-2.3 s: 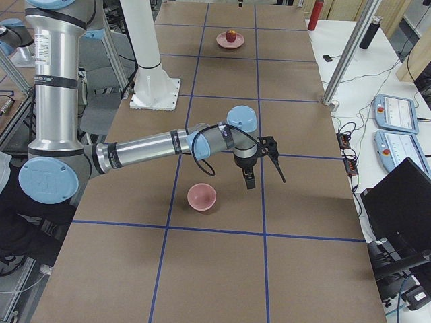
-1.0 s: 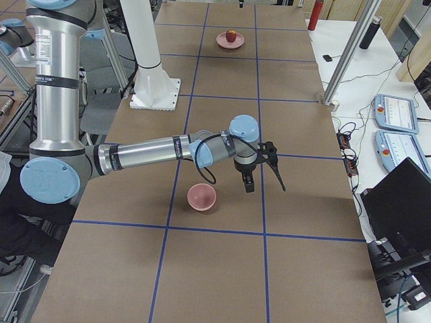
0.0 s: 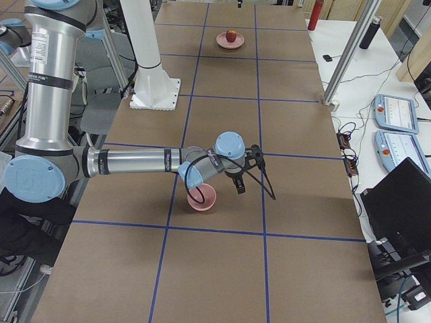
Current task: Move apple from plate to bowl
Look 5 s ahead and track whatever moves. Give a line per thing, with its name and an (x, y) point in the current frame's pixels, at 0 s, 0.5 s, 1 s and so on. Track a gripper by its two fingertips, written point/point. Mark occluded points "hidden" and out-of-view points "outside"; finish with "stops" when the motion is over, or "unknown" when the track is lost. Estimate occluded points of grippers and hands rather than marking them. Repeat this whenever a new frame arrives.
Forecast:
pink bowl: (201, 197) (201, 197) (201, 197) (201, 197) (201, 197) (207, 191) (221, 175) (235, 158) (247, 130) (259, 102) (258, 96)
robot's right gripper: (233, 168)/(240, 188) (228, 178)/(233, 199) (210, 194)/(213, 214) (203, 196)/(207, 215) (199, 198)/(203, 215) (199, 206)/(200, 208) (206, 197)/(206, 198) (234, 167)/(234, 168) (248, 132)/(248, 133) (255, 109)/(255, 109) (256, 100)/(256, 101)

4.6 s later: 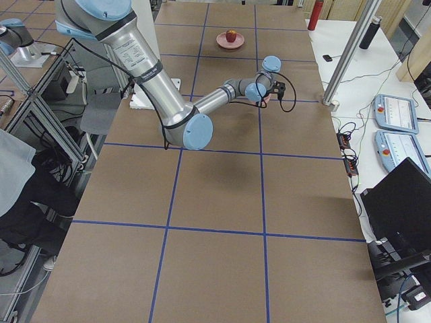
pink bowl: (261, 96) (257, 95) (254, 94) stops
robot's left gripper: outside/(240, 4) outside/(240, 5) outside/(240, 5) outside/(240, 4) (240, 3)/(239, 8) (233, 19)/(232, 25) (228, 28)/(228, 33) (228, 31)/(227, 36) (227, 32)/(226, 37) (227, 33)/(226, 37) (232, 30)/(232, 33)
robot's right gripper: (256, 105)/(256, 106) (255, 100)/(254, 101) (249, 102)/(249, 102) (248, 96)/(247, 101) (257, 92)/(254, 104) (258, 110)/(255, 127) (258, 116)/(256, 133) (259, 119)/(257, 135) (262, 130)/(260, 148) (259, 143)/(258, 162) (254, 158)/(254, 178)

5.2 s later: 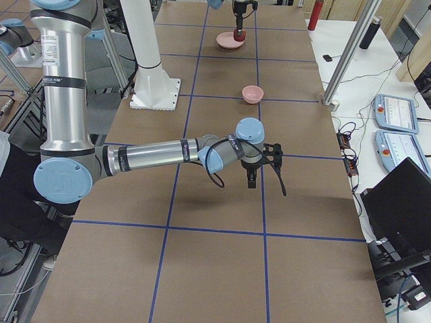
red apple: (239, 35) (242, 54) (247, 72) (252, 87) (253, 90) (253, 93) stops
robot's left gripper: (235, 33)/(236, 36) (238, 52)/(240, 57) (245, 75)/(248, 82) (247, 82)/(250, 90) (247, 86)/(250, 94) (245, 87)/(249, 95) (245, 85)/(249, 94) (237, 65)/(239, 73) (250, 29)/(250, 37) (253, 2)/(254, 9) (246, 4)/(245, 11)
robot's right gripper: (252, 164)/(252, 184) (250, 171)/(251, 192) (250, 172)/(250, 193) (250, 172)/(250, 193) (249, 173)/(250, 193) (249, 173)/(250, 193) (249, 173)/(250, 193) (250, 174)/(251, 194) (253, 176)/(254, 197) (258, 173)/(259, 194) (263, 171)/(264, 192)

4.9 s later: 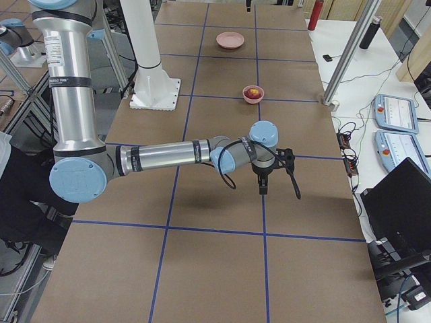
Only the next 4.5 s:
robot's right gripper: (261, 171)/(262, 191) (264, 177)/(267, 198) (259, 177)/(261, 199) (244, 175)/(246, 196) (240, 171)/(243, 192) (238, 166)/(241, 186) (238, 164)/(241, 184) (237, 164)/(240, 184) (239, 162)/(242, 182) (240, 161)/(243, 181)

